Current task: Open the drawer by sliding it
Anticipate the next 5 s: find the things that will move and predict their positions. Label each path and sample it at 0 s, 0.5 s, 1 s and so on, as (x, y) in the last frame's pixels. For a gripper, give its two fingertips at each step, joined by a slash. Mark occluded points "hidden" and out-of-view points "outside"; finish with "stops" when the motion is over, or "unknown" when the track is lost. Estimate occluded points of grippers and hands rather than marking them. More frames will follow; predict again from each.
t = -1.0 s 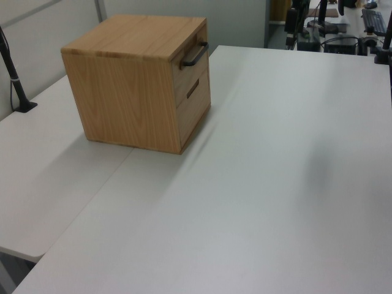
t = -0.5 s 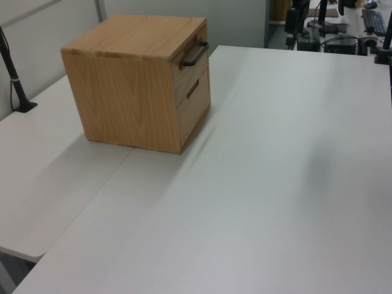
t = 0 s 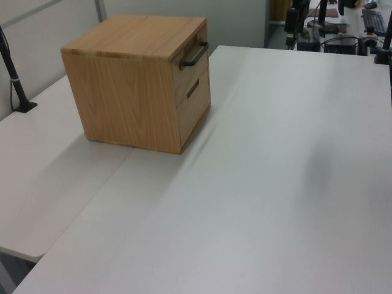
gripper: (298, 33)/(290, 45) (298, 33)/(290, 45) (298, 33)/(290, 45) (298, 34)/(290, 46) (299, 34)/(288, 45) (301, 38)/(285, 48) (272, 49)/(245, 46) (243, 46)/(224, 35) (225, 44)/(212, 34) (217, 54)/(205, 44) (210, 59)/(198, 50)

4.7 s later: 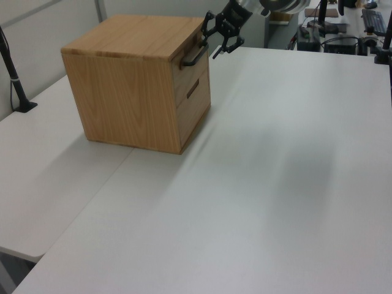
wooden drawer with black handle: (154, 66) (154, 66) (155, 66) (167, 67) (186, 69) (207, 72) (220, 74) (225, 75) stops
gripper: (213, 58)/(200, 48) (205, 57)/(199, 53) (203, 56)/(200, 53) (218, 57)/(215, 55) (241, 58)/(237, 57) (266, 61)/(262, 61) (284, 63)/(279, 63) (295, 56)/(279, 56) (314, 27)/(288, 28) (311, 24)/(297, 32) (299, 36)/(292, 48)

